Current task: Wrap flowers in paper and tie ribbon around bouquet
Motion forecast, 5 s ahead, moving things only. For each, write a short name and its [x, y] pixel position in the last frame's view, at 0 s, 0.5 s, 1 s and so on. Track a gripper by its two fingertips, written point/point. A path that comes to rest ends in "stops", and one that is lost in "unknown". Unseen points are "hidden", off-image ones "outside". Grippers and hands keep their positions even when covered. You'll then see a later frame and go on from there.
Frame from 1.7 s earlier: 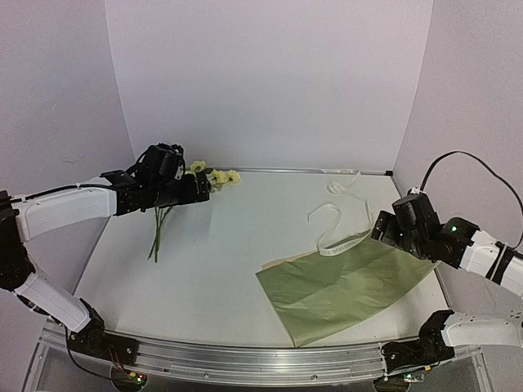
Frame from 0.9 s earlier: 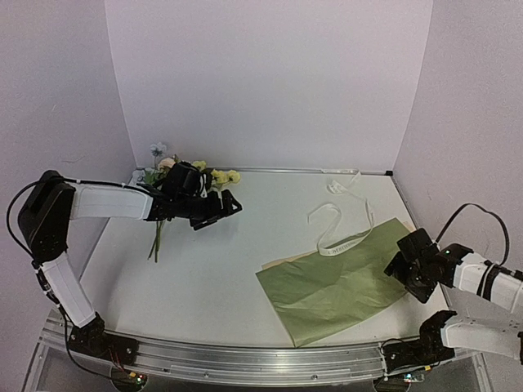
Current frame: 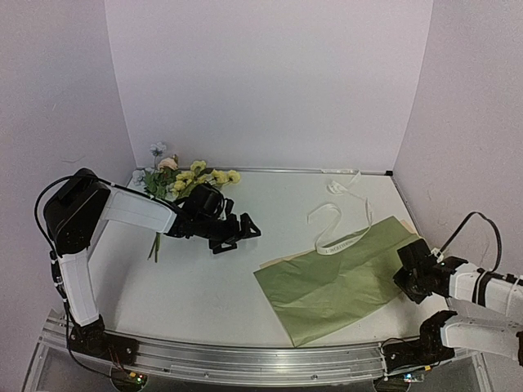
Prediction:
green and tan wrapping paper: [342, 279] [339, 276] [340, 272] [369, 242] [363, 218] [285, 215] [256, 232] [251, 253] [248, 266] stops
white printed ribbon: [341, 216] [340, 216] [340, 214] [348, 208] stops
left gripper: [237, 247]/[261, 234] [235, 244]/[259, 231] [233, 241]/[256, 228] [230, 234]/[253, 221] [215, 222]/[238, 208] [183, 210]/[205, 193] [174, 212]/[195, 196] [178, 240]/[197, 223] [187, 263]/[203, 249] [191, 268]/[206, 255] [187, 266]/[202, 253]
right gripper: [394, 280]/[398, 285] [392, 270]/[396, 275] [393, 257]/[396, 261] [420, 192]/[422, 196] [379, 147]/[381, 151] [268, 134]/[270, 137] [291, 178]/[293, 181] [290, 206]/[298, 211] [284, 234]/[302, 239] [264, 280]/[286, 291] [237, 322]/[256, 339]

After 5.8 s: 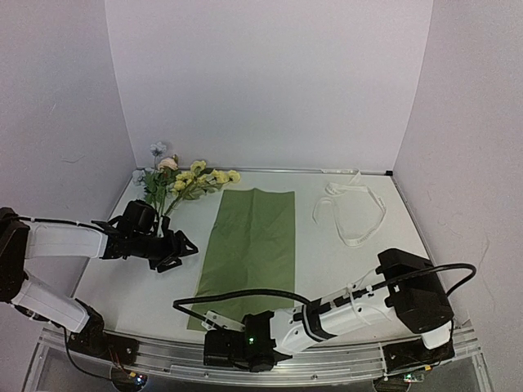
green and tan wrapping paper: [248, 266] [251, 254] [248, 251] [250, 251] [250, 252] [250, 252] [253, 253] [256, 256] [254, 255] [252, 254] [248, 255]
left gripper: [182, 263]/[198, 251] [187, 267]/[201, 254] [189, 266]/[200, 248] [185, 275]/[195, 254] [202, 262]/[207, 250] [222, 246]/[222, 243] [236, 235]/[237, 232] [246, 239]/[247, 236] [243, 239]/[244, 235] stops
right gripper: [211, 338]/[225, 340] [218, 319]/[226, 321] [220, 307]/[225, 309] [228, 291]/[232, 293] [229, 288]/[233, 291] [232, 285]/[236, 288] [264, 229]/[274, 238] [248, 199]/[275, 217] [246, 192]/[263, 214] [244, 185]/[252, 211] [244, 192]/[256, 218]

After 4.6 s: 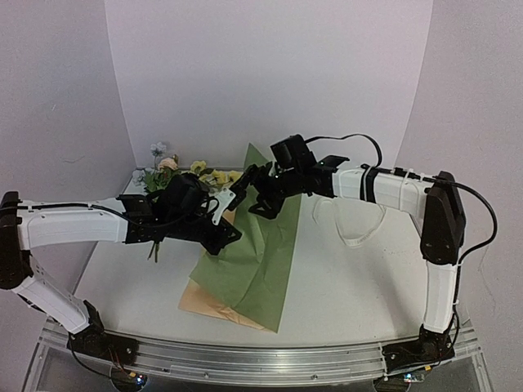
green and tan wrapping paper: [252, 254] [246, 256] [244, 256] [243, 256] [241, 255] [243, 257] [244, 258] [245, 258] [248, 255] [252, 255] [257, 253]
left gripper: [240, 238]/[241, 234] [239, 241]/[240, 237] [239, 243]/[240, 238] [239, 243]/[239, 238] [238, 243]/[238, 238] [235, 249]/[238, 240] [221, 255]/[232, 243] [211, 253]/[227, 240] [205, 245]/[220, 233] [203, 234]/[218, 222] [204, 223]/[220, 213]
right gripper: [244, 183]/[249, 210] [244, 195]/[259, 220] [240, 192]/[261, 214] [246, 201]/[259, 215] [252, 210]/[256, 216] [260, 219]/[262, 223] [274, 227]/[276, 231] [292, 239]/[294, 243] [315, 259]/[317, 263] [321, 276]/[329, 280] [322, 272]/[341, 277]

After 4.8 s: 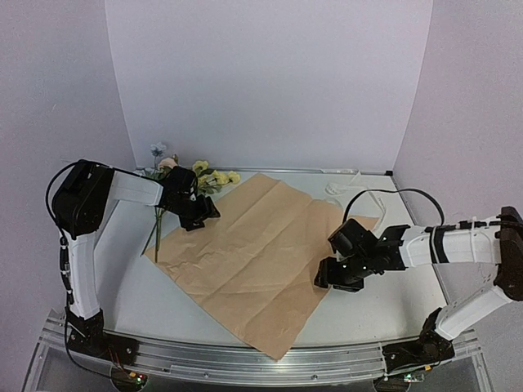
bunch of artificial flowers: [174, 190] [174, 190] [174, 190] [174, 190] [174, 190] [174, 190] [174, 190] [170, 188] [165, 184] [179, 183] [215, 185]
left gripper: [204, 226]/[220, 216] [204, 219]/[220, 209] [204, 220]/[220, 210] [204, 221]/[219, 212] [203, 223]/[219, 213] [168, 202]/[187, 189] [148, 212]/[171, 203] [146, 214]/[164, 210] [149, 210]/[159, 209] [168, 209]/[173, 209] [205, 214]/[210, 213]
right gripper: [315, 283]/[333, 287] [334, 256]/[354, 264] [334, 264]/[348, 270] [334, 272]/[343, 277] [334, 273]/[344, 279] [330, 255]/[354, 264] [312, 246]/[339, 254] [303, 250]/[329, 256] [300, 255]/[325, 260] [303, 256]/[328, 261] [310, 254]/[334, 260]

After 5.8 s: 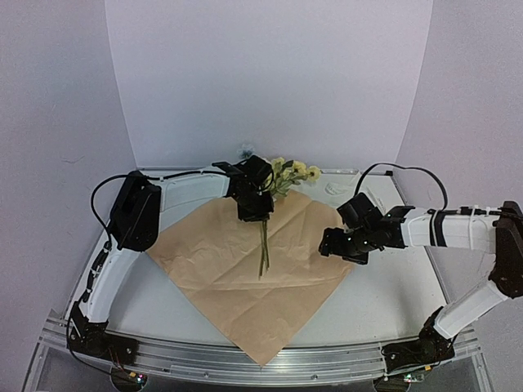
green and tan wrapping paper: [255, 260] [255, 258] [254, 258] [253, 257] [253, 256] [253, 256] [253, 256] [252, 245] [251, 244] stops
left gripper: [261, 220]/[266, 219] [258, 222]/[264, 221] [255, 226]/[262, 224] [246, 224]/[262, 221] [235, 219]/[257, 212] [227, 222]/[241, 215] [220, 233]/[222, 229] [218, 235]/[219, 230] [235, 251]/[236, 246] [240, 257]/[241, 251] [244, 255]/[246, 250]
right gripper: [320, 252]/[342, 259] [318, 260]/[339, 266] [318, 265]/[335, 270] [319, 269]/[336, 275] [315, 283]/[330, 290] [300, 309]/[312, 319] [281, 336]/[292, 350] [267, 297]/[275, 310] [264, 282]/[268, 292] [264, 276]/[268, 285] [264, 274]/[268, 283]

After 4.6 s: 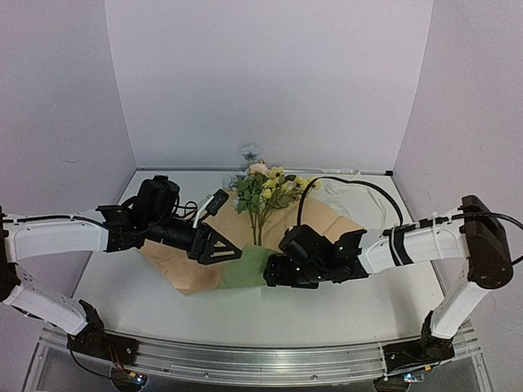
left gripper: [240, 257]/[241, 252] [245, 253]/[247, 248] [249, 233]/[250, 228] [251, 231]/[252, 226] [253, 243]/[254, 238] [259, 253]/[261, 249] [265, 263]/[268, 259] [266, 278]/[269, 273] [266, 293]/[268, 288] [261, 278]/[263, 273] [256, 263]/[258, 258]
right gripper: [264, 275]/[268, 284] [264, 274]/[268, 283] [269, 260]/[272, 269] [276, 257]/[278, 266] [282, 258]/[284, 267] [281, 222]/[290, 231] [280, 187]/[296, 196] [277, 196]/[296, 204] [274, 216]/[294, 223] [296, 239]/[318, 245] [310, 254]/[332, 259]

